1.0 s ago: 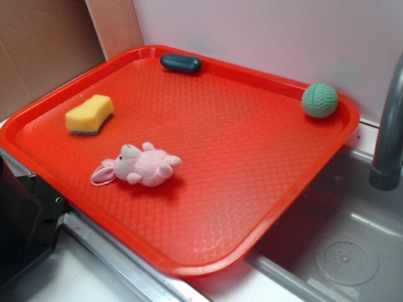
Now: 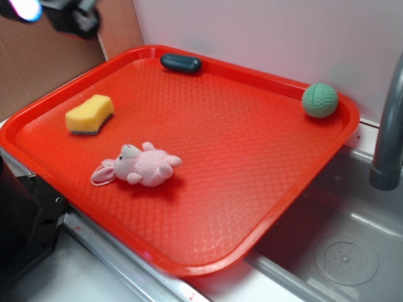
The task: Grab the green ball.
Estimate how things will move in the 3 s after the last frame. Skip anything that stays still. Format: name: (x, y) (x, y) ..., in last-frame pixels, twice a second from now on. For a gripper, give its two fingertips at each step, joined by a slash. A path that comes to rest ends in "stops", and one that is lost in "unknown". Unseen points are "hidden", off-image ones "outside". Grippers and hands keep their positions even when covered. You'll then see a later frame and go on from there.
green dimpled ball: (320, 101) (320, 101) (320, 101) (330, 103) (344, 98) (277, 103) (176, 65)
robot's right gripper: (51, 28)/(93, 40) (174, 71)/(221, 79) (255, 99)/(302, 107) (317, 105)/(363, 114) (331, 114)/(364, 121) (273, 108)/(297, 116) (177, 73)/(201, 77)

